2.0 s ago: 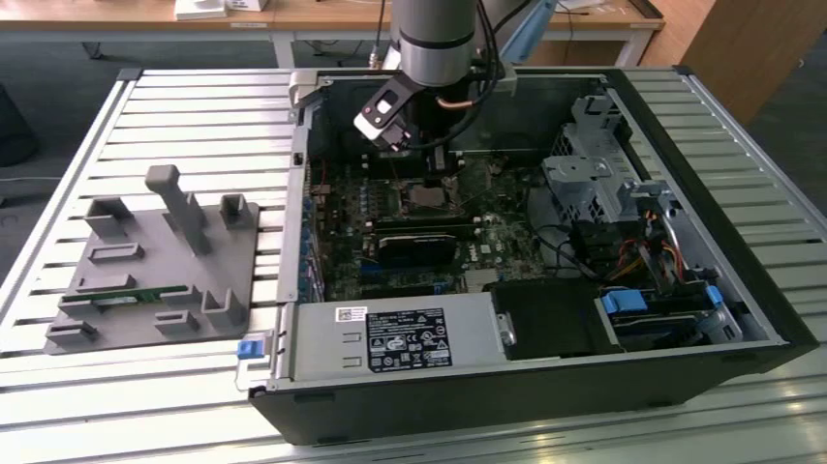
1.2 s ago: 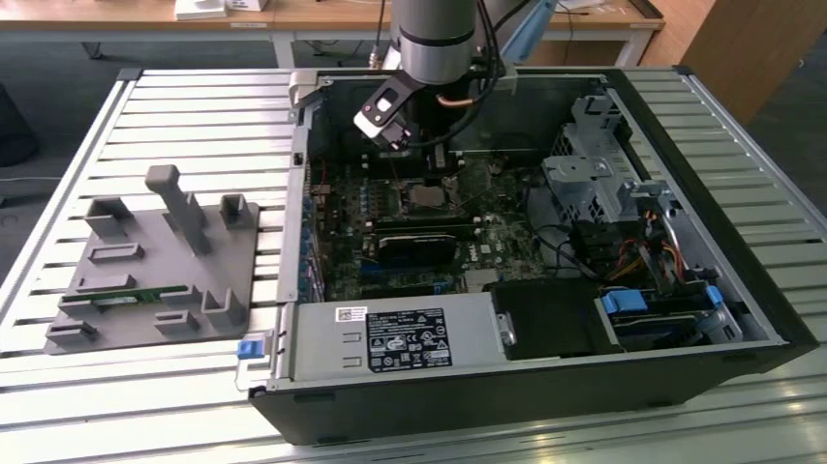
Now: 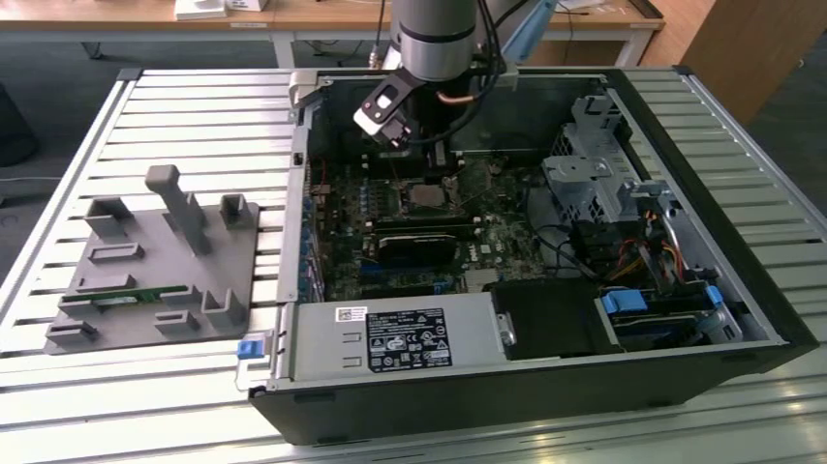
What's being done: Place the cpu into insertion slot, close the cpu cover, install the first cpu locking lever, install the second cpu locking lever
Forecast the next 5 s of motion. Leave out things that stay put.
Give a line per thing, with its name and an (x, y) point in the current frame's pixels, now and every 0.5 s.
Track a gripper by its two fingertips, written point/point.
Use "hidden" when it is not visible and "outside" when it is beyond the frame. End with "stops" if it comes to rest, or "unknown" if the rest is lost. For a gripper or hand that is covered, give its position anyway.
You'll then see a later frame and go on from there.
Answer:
gripper: (430, 191)/(430, 190) (431, 190)/(430, 189) (431, 188)/(431, 188) (431, 187)/(431, 187) (431, 185)/(431, 185) (431, 184)/(431, 183) (431, 181)/(431, 181) (432, 177)/(432, 177) (433, 171)/(433, 171) stops

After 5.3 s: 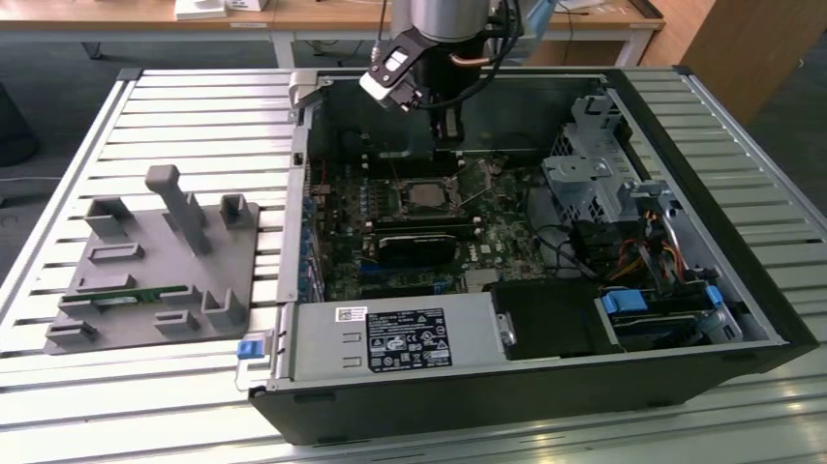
gripper: (439, 169)/(439, 168) (442, 168)/(442, 168) (446, 168)/(446, 168) (448, 168)/(448, 168) (450, 168)/(450, 168) stops

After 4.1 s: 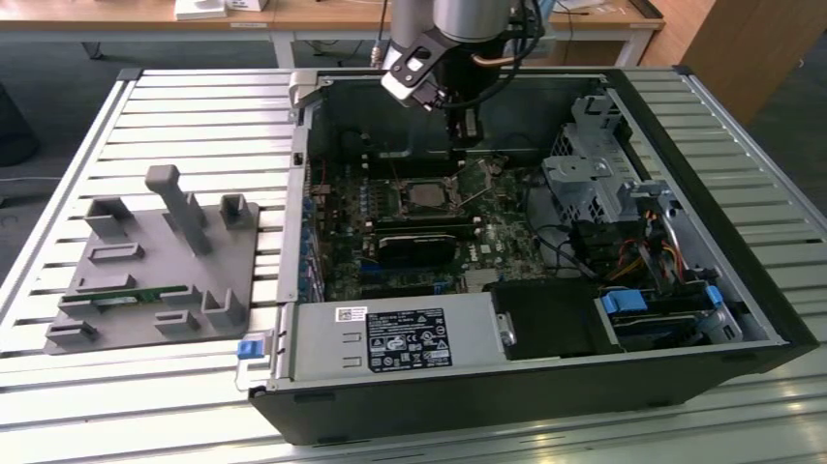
gripper: (454, 168)/(454, 168) (455, 168)/(455, 168) (456, 168)/(456, 168) (457, 168)/(457, 168) (459, 168)/(459, 167) (460, 168)/(460, 167) (462, 168)/(462, 167) (463, 168)/(463, 167) (464, 168)/(464, 167) (469, 168)/(469, 167) (477, 168)/(477, 168)

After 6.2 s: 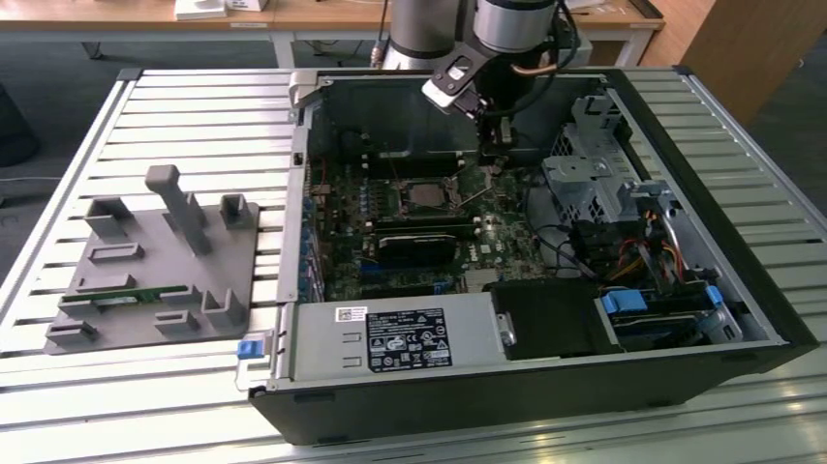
metal cpu socket cover: (472, 182) (472, 182) (472, 182) (472, 182) (471, 181) (471, 181) (470, 181) (467, 179) (463, 177) (459, 176) (456, 176)
gripper: (482, 173)/(482, 173) (490, 175)/(490, 174) (495, 175)/(495, 175) (499, 176)/(499, 176) (500, 180)/(500, 179) (498, 182)/(497, 181) (492, 182)/(492, 182) (485, 183)/(485, 183) (478, 184)/(478, 183) (474, 184)/(474, 184) (469, 185)/(469, 184)

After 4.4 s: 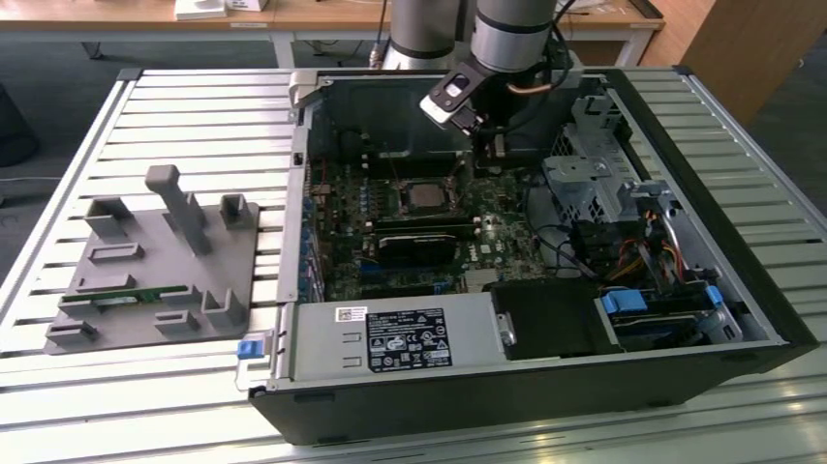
metal cpu socket cover: (460, 177) (457, 176) (454, 175) (452, 175) (451, 175) (446, 178) (437, 186) (428, 193) stops
gripper: (475, 184)/(475, 184) (470, 185)/(470, 184) (467, 185)/(467, 185) (464, 185)/(464, 185) (462, 185)/(462, 185) (460, 186)/(460, 186) (458, 186)/(458, 186) (456, 188)/(456, 187) (450, 189)/(450, 189) (441, 190)/(441, 189) (439, 192)/(439, 191)

